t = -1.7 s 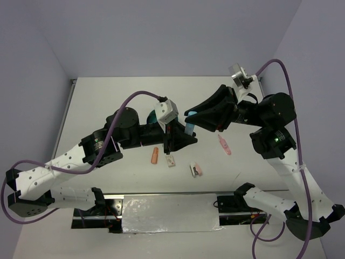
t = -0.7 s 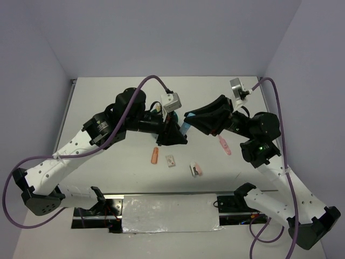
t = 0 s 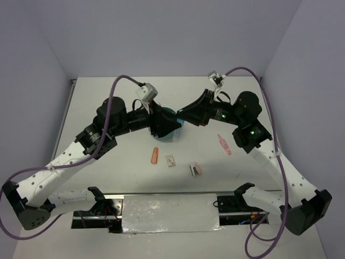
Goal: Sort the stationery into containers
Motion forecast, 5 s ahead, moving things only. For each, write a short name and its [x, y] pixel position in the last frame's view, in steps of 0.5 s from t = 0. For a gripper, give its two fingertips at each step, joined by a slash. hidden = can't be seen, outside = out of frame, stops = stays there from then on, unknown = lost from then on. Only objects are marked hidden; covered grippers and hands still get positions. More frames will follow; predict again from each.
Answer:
light blue highlighter: [178, 127] [178, 108] [177, 98] [172, 104] [171, 108] [168, 109] [164, 110] stops
pink highlighter: [225, 145] [225, 145] [225, 145] [225, 145] [225, 145] [225, 145] [225, 145] [225, 145] [225, 145] [215, 132] [185, 133]
robot's left gripper: [175, 115]/[181, 124] [141, 119]/[158, 127] [124, 134]/[142, 138] [128, 138]/[144, 142] [133, 141]/[148, 145] [131, 142]/[146, 146] [121, 146]/[140, 145] [119, 154]/[138, 153] [124, 156]/[143, 156] [134, 146]/[152, 146] [158, 118]/[172, 117]
robot's right gripper: [177, 114]/[177, 111] [179, 84]/[180, 82] [174, 87]/[175, 86] [167, 93]/[168, 92] [166, 95]/[167, 94] [167, 99]/[173, 96] [197, 89]/[212, 90] [216, 140]/[233, 143] [218, 148]/[231, 150] [214, 139]/[218, 139] [178, 137]/[181, 136]

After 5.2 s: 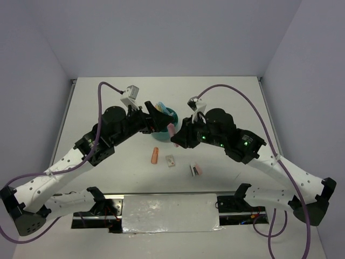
pink highlighter: [173, 134] [168, 134] [163, 134] [157, 124] [157, 128] [156, 126] [155, 123] [153, 120] [152, 116] [151, 114] [148, 115]
robot's left gripper: [160, 118]/[173, 117] [164, 118]/[167, 118] [161, 121]/[161, 121] [156, 111]/[156, 111] [157, 115]/[157, 115] [156, 115]/[156, 115] [148, 112]/[157, 109] [144, 122]/[153, 117] [152, 119]/[155, 115] [152, 117]/[154, 112] [147, 113]/[149, 108]
robot's right gripper: [172, 138]/[176, 136] [165, 138]/[168, 136] [164, 143]/[167, 140] [164, 145]/[179, 137] [160, 128]/[165, 129] [154, 126]/[156, 128] [152, 125]/[152, 125] [154, 119]/[156, 119] [151, 121]/[152, 121] [149, 122]/[149, 121] [145, 122]/[146, 121]

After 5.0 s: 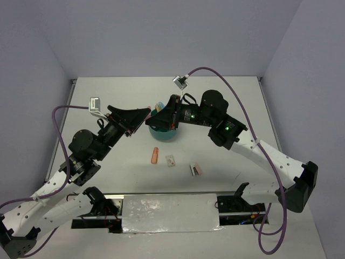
pink highlighter: [148, 115] [147, 122] [146, 129] [146, 128] [137, 117] [131, 117] [138, 120] [138, 117] [138, 114] [138, 111] [148, 109]
robot's left gripper: [146, 113]/[149, 108] [144, 109]/[148, 106] [138, 104]/[141, 103] [141, 104]/[142, 104] [146, 110]/[146, 110] [129, 106]/[133, 107] [112, 93]/[124, 91] [142, 101]/[143, 102] [146, 108]/[146, 108] [150, 112]/[150, 112] [130, 101]/[139, 109]
robot's right gripper: [145, 122]/[146, 121] [148, 125]/[149, 125] [149, 138]/[150, 137] [150, 137]/[151, 137] [141, 127]/[142, 126] [133, 123]/[133, 122] [143, 128]/[143, 127] [145, 130]/[145, 128] [146, 125]/[146, 124] [142, 122]/[142, 121] [153, 118]/[153, 117]

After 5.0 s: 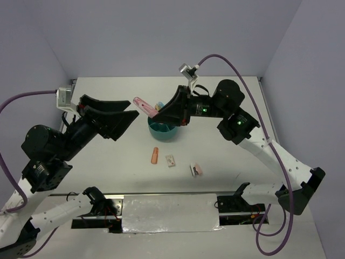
pink highlighter: [148, 109] [151, 114] [150, 115] [143, 110] [143, 107] [159, 112] [173, 118] [178, 124] [176, 125] [174, 125] [173, 125]
robot's left gripper: [131, 101]/[139, 110] [136, 97]/[142, 102] [148, 99]/[149, 100] [141, 100]/[142, 101] [136, 95]/[136, 96] [160, 99]/[162, 100] [131, 96]/[151, 96] [118, 111]/[137, 111] [114, 118]/[133, 118] [114, 121]/[134, 121] [114, 122]/[133, 122]
robot's right gripper: [152, 119]/[152, 117] [155, 122]/[155, 120] [155, 123]/[155, 122] [144, 115]/[143, 114] [138, 109]/[138, 108] [151, 123]/[151, 121] [174, 123]/[176, 123] [178, 131]/[180, 131] [173, 128]/[176, 129] [172, 129]/[175, 130] [168, 126]/[175, 128]

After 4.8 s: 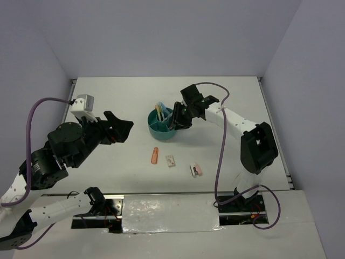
orange highlighter: [155, 155] [155, 155] [155, 155] [155, 155] hidden hidden [162, 152] [170, 143] [178, 134] [176, 126] [174, 121]
robot's left gripper: [114, 121]/[133, 122] [113, 123]/[132, 122] [130, 144]/[149, 144] [147, 149]/[160, 150] [152, 156]/[158, 156] [153, 161]/[158, 161] [159, 154]/[164, 156] [163, 152]/[166, 154] [150, 147]/[167, 150] [135, 151]/[152, 152] [133, 153]/[150, 155]
robot's right gripper: [169, 127]/[175, 129] [169, 122]/[180, 125] [186, 138]/[201, 138] [191, 140]/[206, 140] [193, 140]/[207, 140] [184, 138]/[199, 139] [161, 144]/[174, 147] [163, 145]/[164, 146] [182, 123]/[184, 124] [180, 115]/[182, 115] [172, 113]/[179, 115]

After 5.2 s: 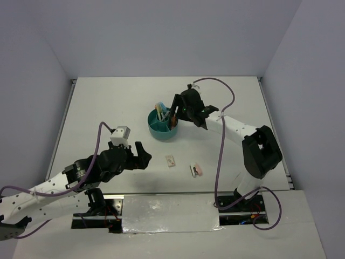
small white staple box: [170, 161] [170, 161] hidden hidden hidden [147, 136] [157, 130] [157, 135] [156, 135] [152, 129] [154, 126]
robot's left gripper: [133, 154]/[150, 155] [143, 160]/[161, 162] [159, 160]/[176, 159] [167, 165]/[175, 164] [164, 167]/[170, 166] [146, 142]/[151, 142] [154, 134]/[158, 136] [154, 138]/[158, 140] [153, 137]/[156, 140] [136, 134]/[151, 137] [118, 143]/[135, 144]
robot's right gripper: [169, 112]/[182, 116] [189, 101]/[204, 107] [208, 126]/[225, 130] [208, 133]/[225, 135] [200, 136]/[216, 137] [191, 137]/[204, 141] [173, 135]/[185, 137] [152, 126]/[159, 128] [152, 129]/[154, 129] [148, 123]/[150, 124] [148, 119]/[149, 118]

